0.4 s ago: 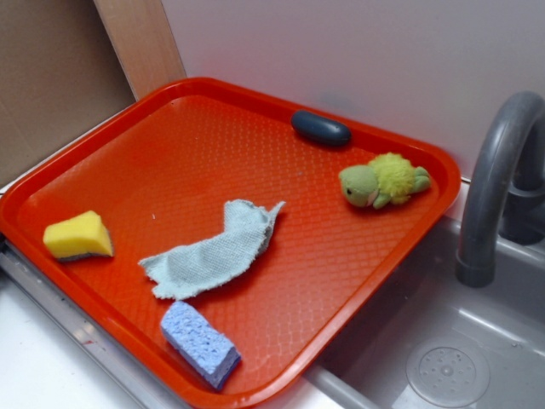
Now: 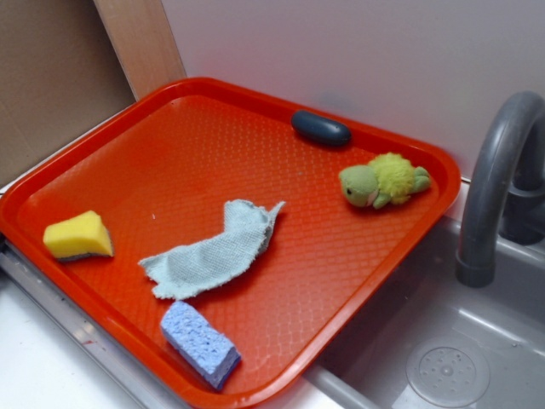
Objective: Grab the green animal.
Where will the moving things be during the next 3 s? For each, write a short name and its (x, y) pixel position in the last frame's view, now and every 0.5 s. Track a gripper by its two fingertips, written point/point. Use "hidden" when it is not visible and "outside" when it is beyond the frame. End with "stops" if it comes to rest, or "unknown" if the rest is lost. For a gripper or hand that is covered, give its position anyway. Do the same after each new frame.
green plush turtle: (382, 181) (382, 181) (382, 181) (384, 180) (388, 178) (391, 174) (394, 168)
robot's right gripper: outside outside (161, 37)/(176, 54) (309, 97)/(332, 123) (370, 166)/(391, 209) (378, 180)/(402, 220) (376, 183)/(397, 211)

